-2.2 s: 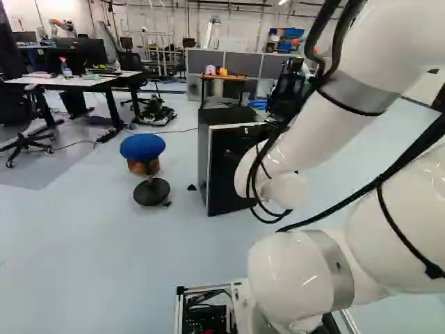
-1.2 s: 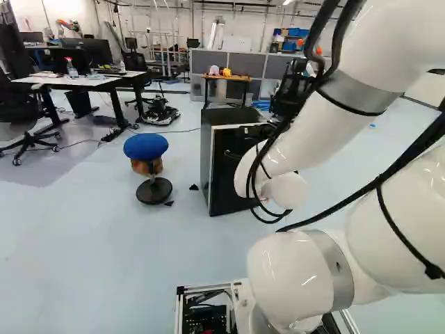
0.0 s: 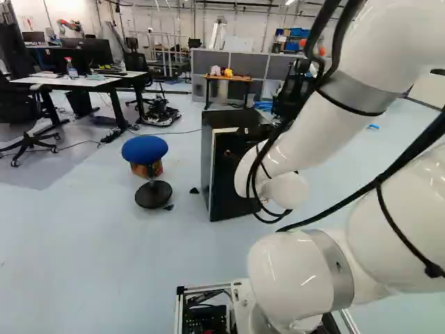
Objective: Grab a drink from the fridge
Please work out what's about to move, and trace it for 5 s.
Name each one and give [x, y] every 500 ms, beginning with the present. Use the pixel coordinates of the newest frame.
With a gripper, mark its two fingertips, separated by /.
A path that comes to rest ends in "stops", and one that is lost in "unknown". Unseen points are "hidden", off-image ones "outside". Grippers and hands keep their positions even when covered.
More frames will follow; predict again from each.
black mini fridge door: [244, 175] [250, 177] [255, 181] [256, 185] [257, 187] [260, 188] [260, 189] [260, 189] [260, 189] [263, 190] [264, 191]

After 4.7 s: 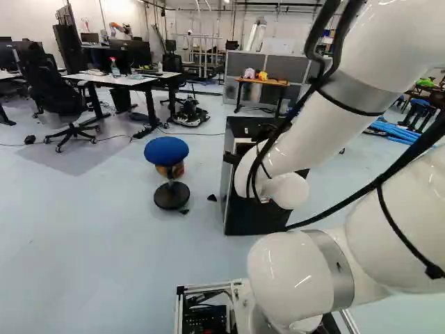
robot's right gripper: [228, 151]/[258, 151] [228, 150]/[258, 151] [227, 148]/[257, 152] [227, 148]/[257, 155] [226, 152]/[254, 161] [226, 150]/[253, 159] [229, 148]/[255, 157] [232, 149]/[258, 157] [232, 151]/[258, 159] [230, 149]/[255, 157] [229, 147]/[253, 155]

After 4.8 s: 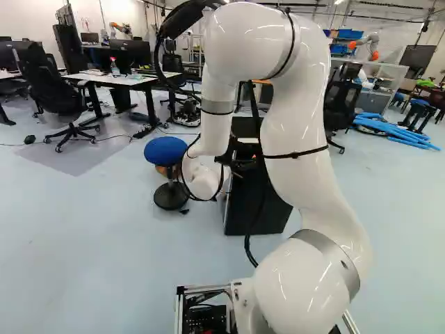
robot's right gripper: [228, 148]/[253, 156] [230, 146]/[254, 155] [231, 145]/[255, 155] [233, 146]/[257, 156] [236, 146]/[259, 158] [238, 147]/[261, 159] [238, 150]/[262, 162] [238, 153]/[262, 165] [241, 152]/[264, 165] [244, 151]/[267, 165] [247, 151]/[270, 166]

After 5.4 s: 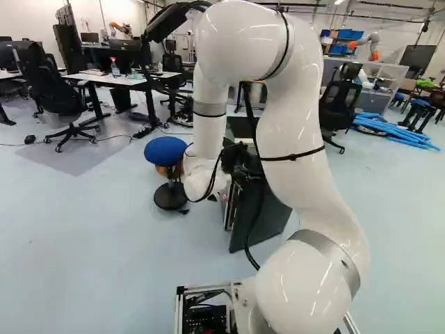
black mini fridge door: [268, 201] [270, 205] [274, 211] [281, 218] [292, 224] [305, 228] [311, 229] [315, 229] [319, 228] [326, 225] [335, 220]
robot's right gripper: [251, 155]/[275, 170] [259, 160]/[283, 177] [270, 166]/[295, 185] [285, 172]/[308, 195] [299, 179]/[320, 206] [314, 185]/[327, 215] [327, 192]/[329, 223] [326, 192]/[321, 221] [331, 189]/[316, 214] [341, 185]/[321, 206] [353, 182]/[331, 201]

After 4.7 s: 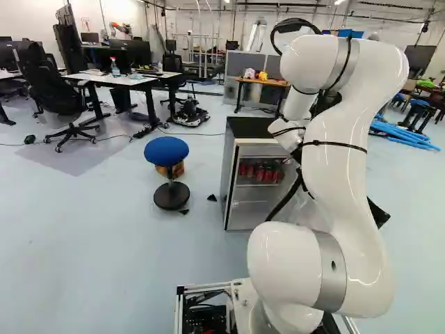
black mini fridge door: [330, 223] [338, 219] [341, 214] [342, 212] stops
robot's right gripper: [345, 183]/[325, 203] [359, 181]/[336, 199] [371, 178]/[348, 197] [375, 174]/[355, 195] [375, 168]/[360, 191] [376, 166]/[368, 191] [373, 164]/[373, 192] [366, 160]/[375, 188] [353, 156]/[371, 182] [336, 153]/[361, 177] [318, 156]/[346, 176]

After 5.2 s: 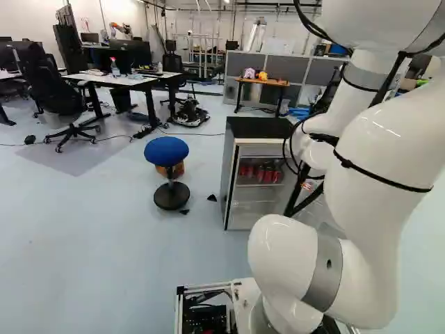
robot's right gripper: [312, 158]/[341, 177] [296, 166]/[326, 180] [283, 178]/[312, 186] [278, 185]/[306, 191] [276, 188]/[304, 194] [274, 187]/[301, 193] [272, 185]/[298, 191] [270, 183]/[295, 189] [269, 181]/[293, 186] [269, 179]/[292, 184] [268, 177]/[291, 182]

